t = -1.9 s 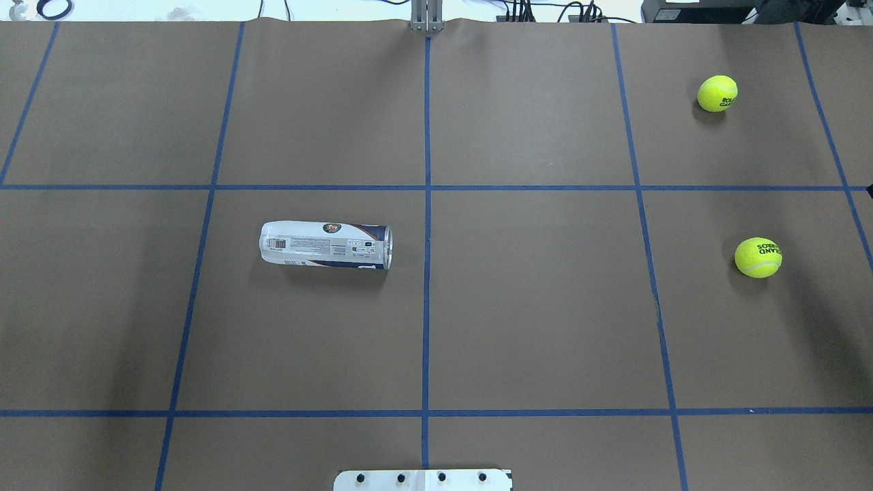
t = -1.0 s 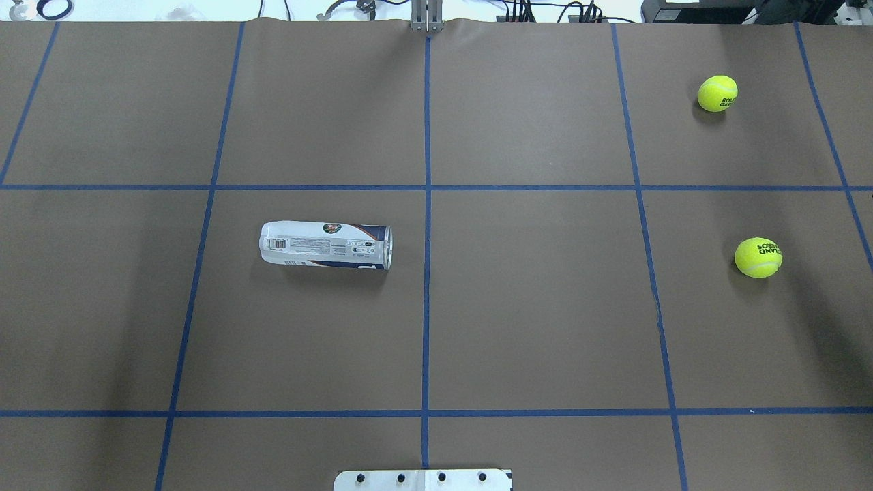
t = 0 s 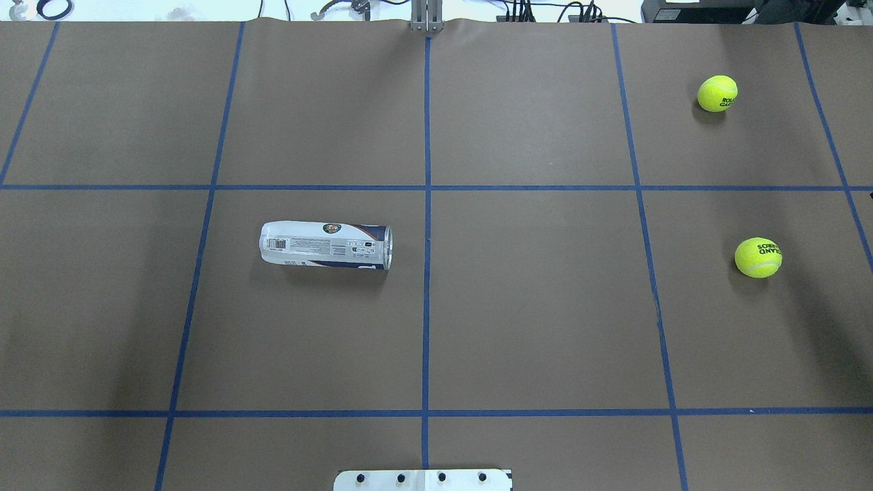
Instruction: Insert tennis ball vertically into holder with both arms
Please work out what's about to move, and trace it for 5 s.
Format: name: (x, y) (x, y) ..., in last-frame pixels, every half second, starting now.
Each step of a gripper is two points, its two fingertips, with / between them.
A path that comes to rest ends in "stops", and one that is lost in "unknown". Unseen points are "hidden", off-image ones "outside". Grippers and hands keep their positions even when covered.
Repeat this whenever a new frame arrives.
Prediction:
robot's left gripper: outside outside outside outside outside outside outside/(2, 155) (105, 132)/(125, 164) (232, 161)/(252, 196) (318, 163)/(340, 206) (353, 176)/(364, 227)
robot's right gripper: outside outside outside outside outside (871, 201)/outside (870, 201)/outside (866, 197)/outside (863, 194)/outside (861, 194)/outside (853, 195)/outside

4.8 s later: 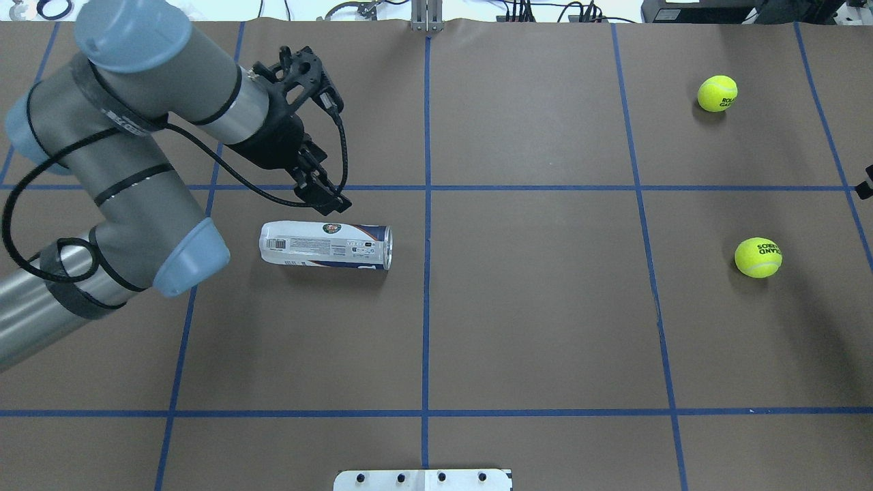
tennis ball can: (326, 245) (326, 245) (326, 245) (326, 245) (326, 245) (326, 245) (326, 245) (326, 245) (326, 245) (334, 237) (361, 214)
robot's left gripper: (346, 173)/(364, 220) (360, 181)/(363, 234) (381, 189)/(378, 242) (386, 207)/(379, 258) (384, 216)/(378, 266) (385, 217)/(379, 266) (387, 217)/(381, 265) (386, 219)/(380, 266) (385, 221)/(380, 269) (391, 223)/(387, 263) (410, 184)/(408, 227)
robot's right gripper: (859, 193)/outside (848, 195)/outside (845, 197)/outside stops

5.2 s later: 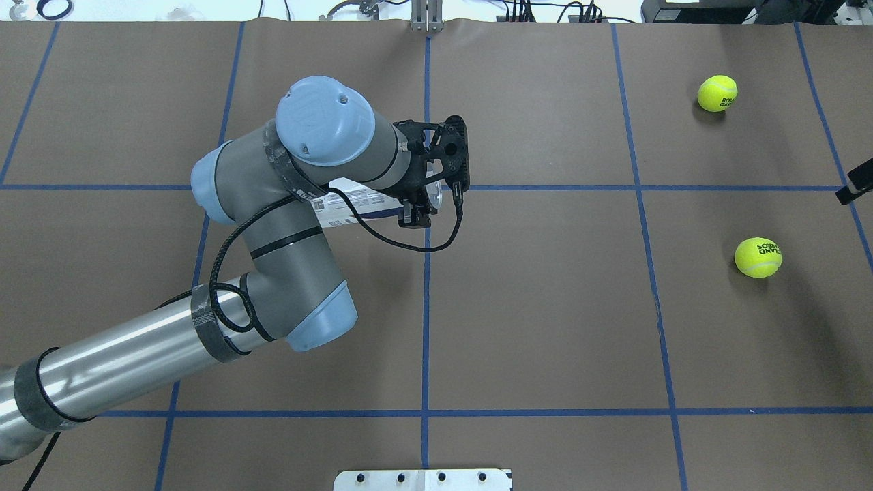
tennis ball can: (374, 203) (399, 199) (424, 194) (449, 190) (433, 204) (428, 212) stops
robot's left gripper: (428, 164)/(431, 209) (459, 116)/(479, 161) (464, 114)/(494, 155) (441, 141)/(472, 179) (420, 157)/(451, 194) (417, 169)/(448, 205) stops
robot's right gripper: (842, 199)/outside (830, 191)/outside (807, 197)/(851, 189) (784, 206)/(827, 197) (773, 215)/(817, 205) (767, 220)/(810, 209) (758, 230)/(802, 219) (759, 246)/(807, 233) (757, 257)/(805, 245) (742, 261)/(789, 248) (740, 268)/(786, 253)

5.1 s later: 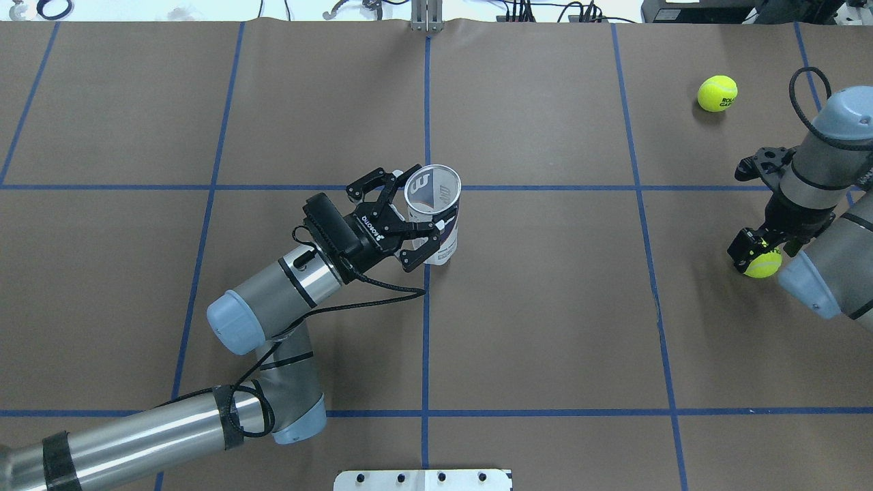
yellow tennis ball: (760, 258) (760, 258) (741, 244) (675, 206) (628, 183) (544, 162) (464, 166) (438, 176) (429, 178) (426, 188) (427, 200)
robot's right gripper: (740, 268)/(786, 253) (736, 269)/(778, 254) (726, 259)/(759, 248) (655, 216)/(690, 211) (585, 177)/(624, 181) (500, 157)/(543, 169) (434, 165)/(479, 179) (409, 178)/(455, 190) (402, 178)/(446, 189) (394, 181)/(448, 196) (392, 180)/(452, 196)

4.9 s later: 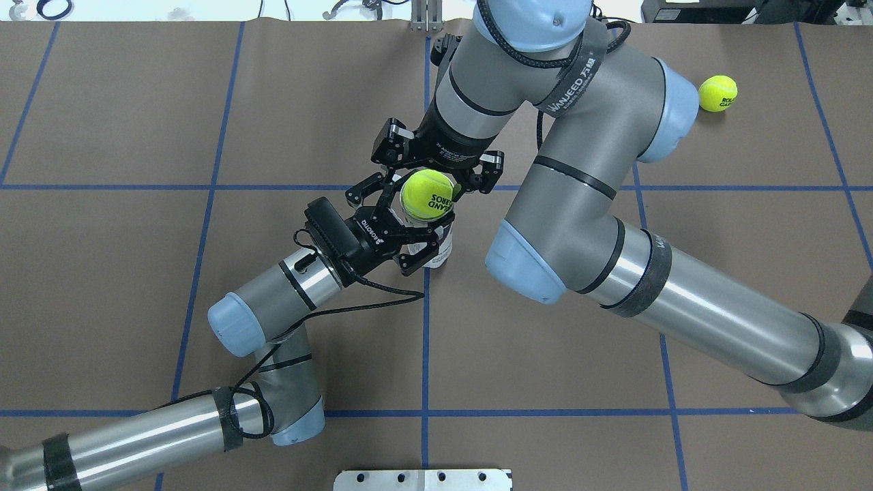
yellow tennis ball: (427, 195) (427, 226) (428, 245) stops
yellow tennis ball: (718, 93) (718, 93) hidden hidden (718, 93) (718, 93) (718, 93) (718, 93) (716, 88) (714, 82) (706, 71)
robot's right gripper: (391, 180)/(452, 196) (404, 174)/(465, 191) (446, 164)/(505, 182) (585, 138)/(638, 146) (688, 116)/(740, 116) (719, 104)/(768, 102) (709, 95)/(757, 94) (701, 100)/(748, 98) (699, 102)/(745, 99) (700, 101)/(739, 98) (692, 78)/(726, 76)

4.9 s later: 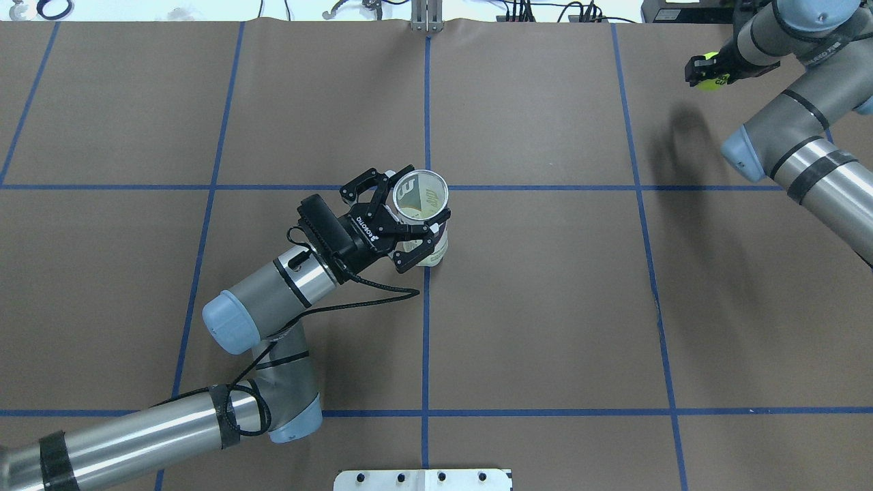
yellow tennis ball: (709, 71) (670, 90) (557, 174) (514, 183) (472, 191) (431, 196) (422, 177) (423, 180) (423, 211) (424, 225) (424, 228)
robot's right gripper: (694, 82)/(727, 80) (649, 93)/(687, 96) (524, 180)/(566, 193) (438, 219)/(484, 235) (412, 210)/(457, 226) (398, 185)/(442, 201) (394, 177)/(437, 193) (395, 179)/(438, 195) (387, 176)/(448, 198) (386, 175)/(447, 198) (398, 168)/(459, 192)

